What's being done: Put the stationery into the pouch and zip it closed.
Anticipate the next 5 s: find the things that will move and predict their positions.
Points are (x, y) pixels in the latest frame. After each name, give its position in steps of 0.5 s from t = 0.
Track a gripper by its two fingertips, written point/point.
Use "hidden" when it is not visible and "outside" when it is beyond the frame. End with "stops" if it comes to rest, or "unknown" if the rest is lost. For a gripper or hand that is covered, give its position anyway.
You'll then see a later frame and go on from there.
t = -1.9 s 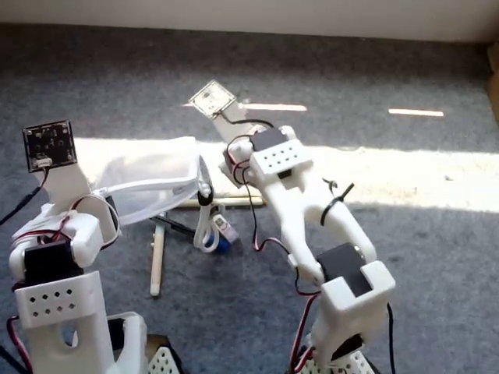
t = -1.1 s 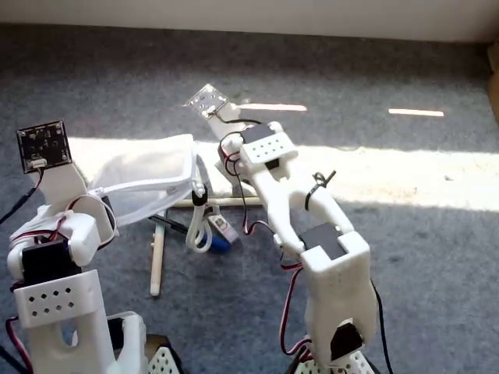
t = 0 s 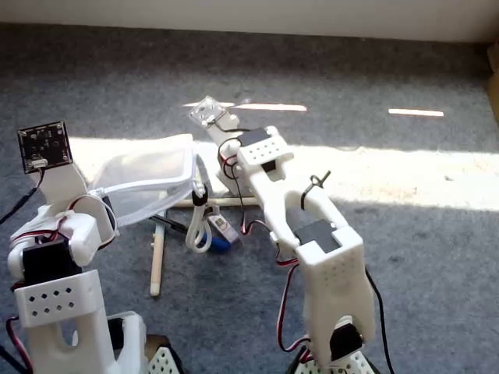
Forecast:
translucent zipper pouch: (147, 178) (146, 178) (145, 177) (145, 176) (148, 176) (148, 176) (148, 176) (151, 175) (166, 166) (182, 166) (178, 170)
green and white glue stick: hidden hidden (275, 192) (283, 201) (278, 194) (260, 164) (251, 165) (250, 164) (261, 164) (271, 165) (269, 168)
left gripper: (86, 201)/(92, 199) (86, 202)/(93, 200) (87, 201)/(93, 200) (88, 201)/(94, 199) (92, 200)/(98, 199) (92, 200)/(98, 199) (92, 200)/(98, 199) (94, 197)/(100, 196) (102, 184)/(108, 183) (110, 176)/(116, 175) (110, 174)/(117, 173)
right gripper: (237, 185)/(263, 170) (253, 192)/(277, 179) (269, 196)/(289, 187) (278, 204)/(294, 200) (270, 195)/(287, 190) (252, 172)/(270, 167) (241, 171)/(261, 167) (237, 168)/(260, 164) (245, 164)/(271, 161) (253, 163)/(283, 162) (250, 166)/(272, 155)

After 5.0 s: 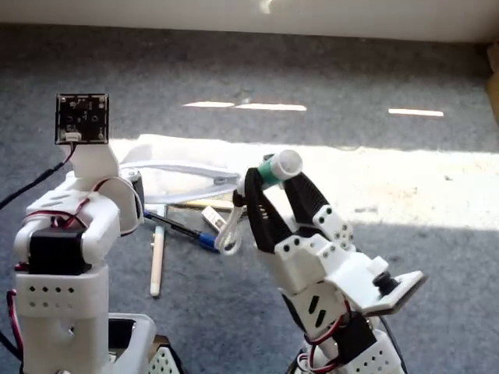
translucent zipper pouch: (178, 170) (182, 168) (179, 168) (178, 167) (178, 167) (176, 166) (165, 163) (157, 160) (154, 159) (141, 156) (136, 154)
green and white glue stick: (271, 171) (240, 136) (196, 118) (178, 141) (171, 150) (161, 167) (146, 167) (134, 167) (133, 167) (126, 165) (123, 164)
left gripper: (110, 175)/(116, 175) (116, 158)/(122, 157) (110, 157)/(116, 157) (108, 157)/(115, 157) (108, 157)/(115, 157) (107, 158)/(113, 157) (97, 159)/(103, 158) (90, 160)/(96, 158) (88, 162)/(95, 160) (78, 164)/(84, 162) (74, 164)/(81, 161)
right gripper: (253, 168)/(274, 156) (215, 139)/(254, 136) (175, 118)/(211, 112) (162, 139)/(190, 129) (157, 147)/(182, 133) (153, 155)/(175, 132) (155, 158)/(176, 135) (158, 162)/(179, 139) (171, 169)/(192, 149) (202, 170)/(218, 161) (211, 183)/(228, 174)

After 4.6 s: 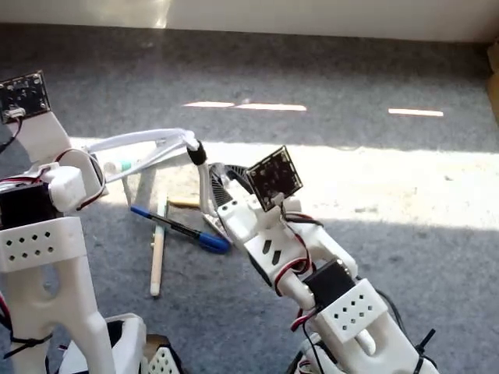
translucent zipper pouch: (137, 155) (136, 154) (135, 153) (120, 144) stops
green and white glue stick: (124, 165) (123, 164) (122, 162) (112, 156) stops
blue and black pen: (182, 229) (182, 229) (182, 229) (182, 229) (182, 229) (182, 229) (179, 234) (177, 237) stops
left gripper: (75, 164)/(81, 162) (74, 163)/(80, 161) (73, 162)/(80, 160) (62, 159)/(68, 156) stops
right gripper: (211, 170)/(225, 164) (212, 187)/(229, 178) (213, 205)/(232, 191) (211, 217)/(231, 202) (208, 228)/(228, 213) (207, 229)/(228, 213) (207, 234)/(228, 216) (207, 237)/(228, 218) (208, 238)/(228, 218) (212, 239)/(231, 220) (215, 241)/(233, 222)

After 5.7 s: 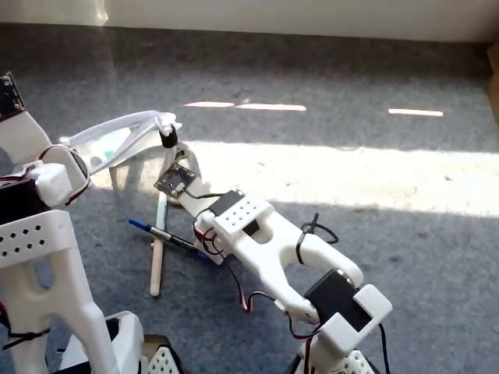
translucent zipper pouch: (118, 143) (118, 143) (118, 143) (129, 147) (148, 153) (159, 156) stops
green and white glue stick: (110, 155) (110, 155) (110, 155) (114, 156) (120, 157) (124, 157) stops
eraser in pink sleeve: hidden hidden hidden hidden (228, 186) (191, 164) (172, 162) (153, 160) (152, 159) (155, 153) (157, 152)
left gripper: (60, 159)/(66, 156) (60, 159)/(66, 156) (60, 159)/(66, 156) (70, 159)/(76, 156) (86, 160)/(92, 158) (94, 163)/(101, 161) stops
right gripper: (218, 244)/(235, 226) (218, 240)/(232, 227) (219, 235)/(233, 223) (219, 218)/(235, 205) (217, 193)/(235, 181) (178, 164)/(199, 153) (159, 162)/(178, 149) (140, 159)/(158, 145) (140, 157)/(156, 143) (144, 155)/(162, 140) (147, 156)/(166, 140)

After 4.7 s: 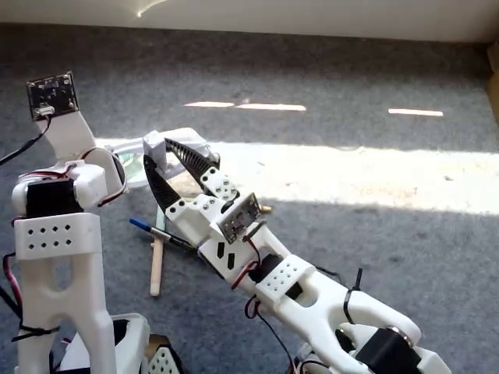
translucent zipper pouch: (160, 157) (160, 157) (160, 155) (150, 155) (140, 154) (128, 154) (113, 153) stops
green and white glue stick: (126, 159) (126, 159) (123, 159) (116, 160) (108, 160) (99, 161) (86, 161) stops
eraser in pink sleeve: (156, 150) (158, 153) (140, 162) (132, 163) (123, 164) (113, 164) (99, 164) stops
blue and black pen: (179, 242) (179, 242) (179, 242) (179, 242) (179, 242) (179, 242) (179, 242) (179, 242) (179, 245) (188, 252) (243, 239)
left gripper: (96, 163)/(102, 161) (96, 163)/(102, 161) (96, 163)/(102, 161) (88, 163)/(94, 161) (79, 163)/(85, 161) (70, 164)/(76, 161) (58, 165)/(64, 161) stops
right gripper: (146, 155)/(165, 139) (148, 156)/(168, 140) (158, 168)/(173, 151) (181, 163)/(196, 148) (203, 158)/(219, 145) (215, 161)/(232, 150) (189, 202)/(206, 187) (181, 247)/(198, 230) (188, 261)/(202, 245) (203, 263)/(209, 256) (254, 253)/(260, 246)

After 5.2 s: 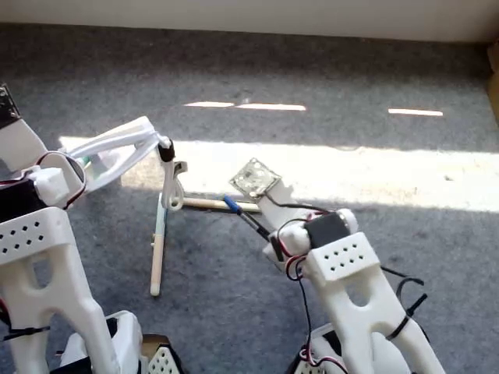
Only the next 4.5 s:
translucent zipper pouch: (113, 153) (125, 150) (166, 150) (168, 151) (159, 158) stops
green and white glue stick: (85, 161) (92, 158) (134, 148) (137, 151) (131, 162) stops
eraser in pink sleeve: (98, 164) (106, 160) (151, 152) (155, 154) (150, 165) stops
blue and black pen: (265, 234) (306, 238) (308, 238) (308, 246) (308, 251) (308, 252) (308, 252) (308, 252) (309, 262) (303, 240)
left gripper: (59, 164)/(66, 161) (69, 160)/(76, 157) (98, 146)/(104, 145) (101, 148)/(107, 146) (94, 156)/(100, 155) (90, 158)/(96, 157) stops
right gripper: (274, 249)/(281, 242) (309, 251)/(317, 246) (310, 251)/(318, 247) (308, 254)/(320, 247) (300, 240)/(320, 231) (290, 224)/(312, 215) (287, 230)/(307, 222) (289, 236)/(309, 228) (296, 243)/(304, 239) (294, 218)/(304, 215)

